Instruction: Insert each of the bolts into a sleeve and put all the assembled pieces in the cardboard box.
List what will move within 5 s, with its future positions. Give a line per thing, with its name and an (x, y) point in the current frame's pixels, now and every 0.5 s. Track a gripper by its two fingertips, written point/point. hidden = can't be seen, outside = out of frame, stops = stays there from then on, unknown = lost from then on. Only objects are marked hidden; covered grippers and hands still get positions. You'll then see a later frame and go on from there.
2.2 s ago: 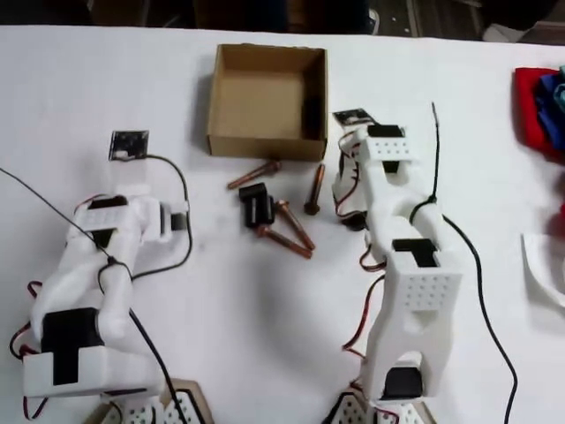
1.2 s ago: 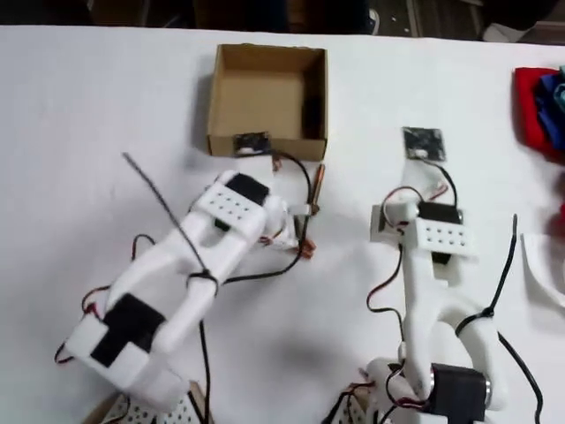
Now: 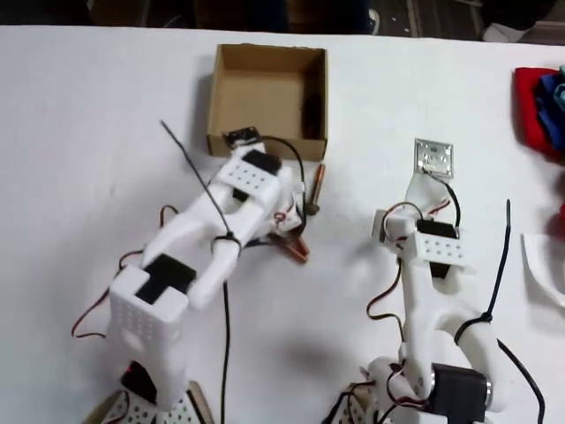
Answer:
copper bolt: (282, 244) (280, 247) (278, 250) (272, 257) (260, 272) (255, 276) (253, 275) (250, 264) (245, 219) hidden hidden
black sleeve: hidden hidden hidden hidden hidden hidden hidden hidden hidden (380, 216) (350, 190)
left gripper: (261, 241)/(288, 236) (259, 240)/(282, 235) (257, 239)/(276, 234) (253, 241)/(269, 242) (249, 250)/(263, 254) (247, 257)/(261, 261) (246, 262)/(259, 267) (245, 251)/(257, 254) (242, 196)/(254, 199) (245, 150)/(258, 150) (279, 125)/(294, 127)
right gripper: (392, 229)/(407, 231) (392, 229)/(407, 231) (392, 229)/(407, 231) (392, 229)/(407, 231) (392, 229)/(407, 231) (392, 229)/(407, 231) (392, 229)/(407, 231) (392, 229)/(407, 231) (388, 227)/(404, 229) (370, 216)/(388, 218) (339, 191)/(358, 188)

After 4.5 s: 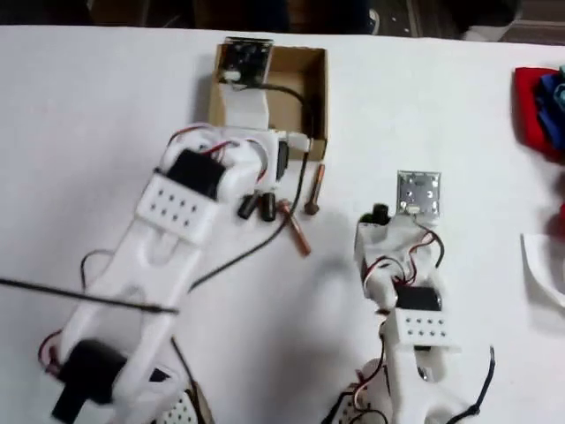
copper bolt: hidden hidden (312, 120) (307, 128) (306, 137) (318, 120) (324, 124) (324, 128) (324, 135) (337, 137) (335, 105)
black sleeve: (380, 216) (350, 190) (324, 170) (324, 171) (326, 173) (329, 167) hidden hidden (328, 160) (337, 139) (335, 103)
left gripper: (245, 150)/(258, 150) (279, 125)/(294, 127) (305, 111)/(321, 115) (299, 119)/(316, 124) (298, 129)/(314, 134) (311, 114)/(327, 118) (317, 117)/(350, 124) (316, 120)/(365, 129) (291, 110)/(339, 121) (213, 136)/(260, 146) (138, 186)/(180, 192)
right gripper: (370, 216)/(388, 218) (339, 191)/(358, 188) (315, 171)/(333, 165) (314, 171)/(333, 165) (316, 171)/(334, 163) (319, 166)/(338, 158) (320, 162)/(339, 155) (319, 159)/(339, 152) (319, 158)/(339, 151) (327, 136)/(346, 134) (325, 104)/(344, 105)

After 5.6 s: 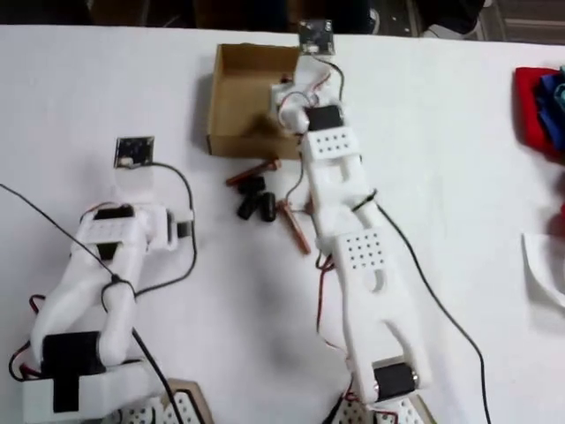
copper bolt: (289, 99) (291, 110) (294, 113) (295, 114) hidden (298, 117) stops
black sleeve: (289, 95) (288, 102) hidden hidden hidden hidden hidden (298, 112) stops
left gripper: (147, 228)/(170, 228) (147, 228)/(170, 228) (147, 228)/(170, 228) (147, 228)/(170, 228) (147, 228)/(170, 228) (140, 227)/(163, 225) (133, 226)/(156, 223) stops
right gripper: (281, 99)/(298, 96) (282, 108)/(299, 106) (286, 112)/(302, 109) (287, 112)/(303, 110) (286, 113)/(309, 109) (295, 104)/(320, 101) (280, 156)/(305, 151) (261, 203)/(287, 197) (252, 214)/(279, 207) (254, 206)/(277, 202) (258, 203)/(276, 201)

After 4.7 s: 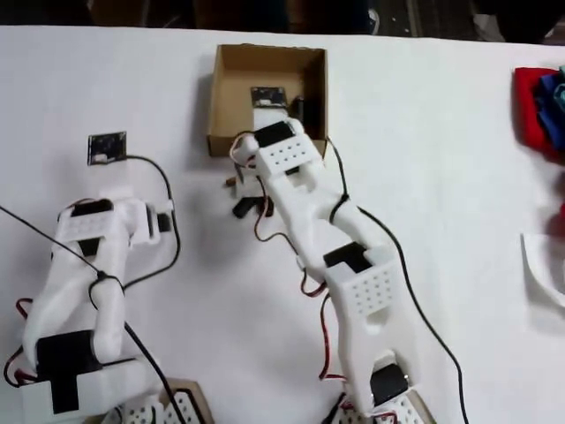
copper bolt: hidden hidden (295, 219) (295, 219) (295, 219) (294, 220) (292, 222) (282, 225) (260, 238) (255, 244) (254, 243)
black sleeve: (267, 204) (267, 204) (267, 187) hidden (423, 210) (433, 208) (443, 207) stops
left gripper: (131, 226)/(154, 223) (131, 226)/(154, 223) (131, 226)/(154, 223) (189, 217)/(212, 216) (268, 208)/(290, 204) (272, 213)/(294, 210) (276, 218)/(299, 216) (274, 223)/(290, 220) (257, 234)/(271, 238) (249, 241)/(264, 245) (249, 238)/(263, 242)
right gripper: (256, 201)/(277, 199) (259, 204)/(275, 201) (259, 187)/(275, 185) (358, 168)/(374, 169) (412, 213)/(431, 217) (422, 211)/(441, 216) (433, 209)/(451, 215) stops

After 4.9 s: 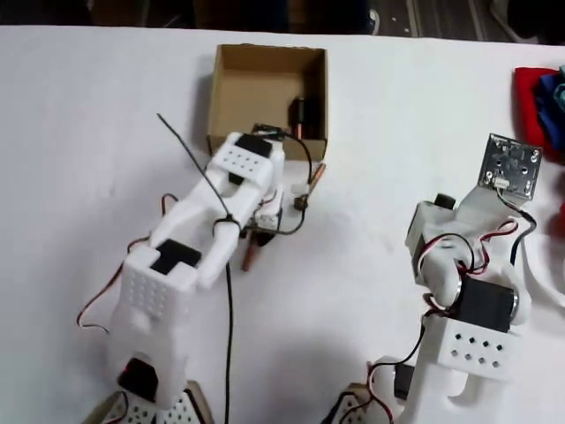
copper bolt: (254, 243) (255, 243) (260, 216) (264, 188) (268, 144) (307, 107) (344, 106) (350, 114) (350, 131) (350, 146) hidden
black sleeve: (444, 205) (444, 205) (436, 207) (429, 209) (395, 207) (351, 199) hidden hidden hidden hidden hidden
left gripper: (248, 240)/(262, 245) (252, 228)/(267, 231) (255, 201)/(270, 204) (258, 175)/(273, 177) (261, 135)/(276, 136) (300, 98)/(317, 101) (337, 97)/(355, 102) (343, 107)/(362, 112) (343, 124)/(362, 129) (341, 139)/(365, 147) (331, 138)/(380, 156)
right gripper: (433, 208)/(452, 213) (433, 208)/(452, 213) (426, 209)/(445, 214) (418, 211)/(437, 216) (384, 207)/(404, 210) (340, 197)/(361, 193) (327, 186)/(347, 179) (335, 180)/(355, 173) (340, 178)/(360, 172) stops

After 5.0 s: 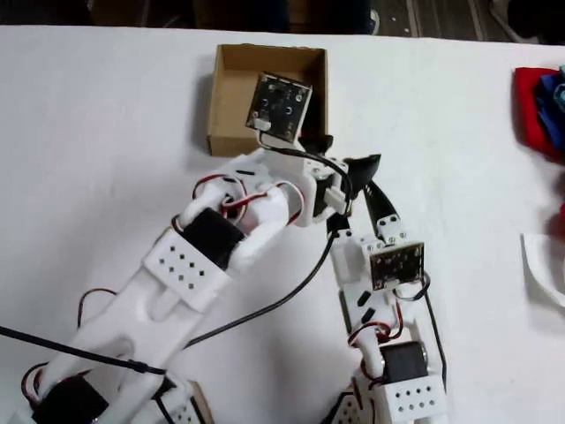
copper bolt: hidden (365, 175) (362, 120) (338, 55) (280, 75) (284, 107) (284, 108) (284, 113) hidden (285, 117) hidden
black sleeve: hidden (364, 183) (362, 123) hidden (279, 70) (283, 102) (283, 102) hidden hidden (285, 112) hidden
left gripper: (331, 138)/(380, 156) (185, 83)/(215, 79) (119, 203)/(151, 196) (141, 237)/(160, 238) (147, 227)/(160, 229) (147, 227)/(160, 229) (147, 227)/(160, 229) (147, 227)/(160, 229) (147, 227)/(160, 229) (147, 227)/(160, 229) (137, 228)/(149, 227)
right gripper: (343, 178)/(364, 174) (354, 176)/(375, 175) (351, 120)/(373, 120) (328, 52)/(347, 55) (271, 75)/(288, 72) (275, 106)/(292, 103) (275, 107)/(292, 104) (275, 112)/(292, 109) (275, 110)/(300, 106) (289, 103)/(313, 100) (253, 178)/(277, 171)

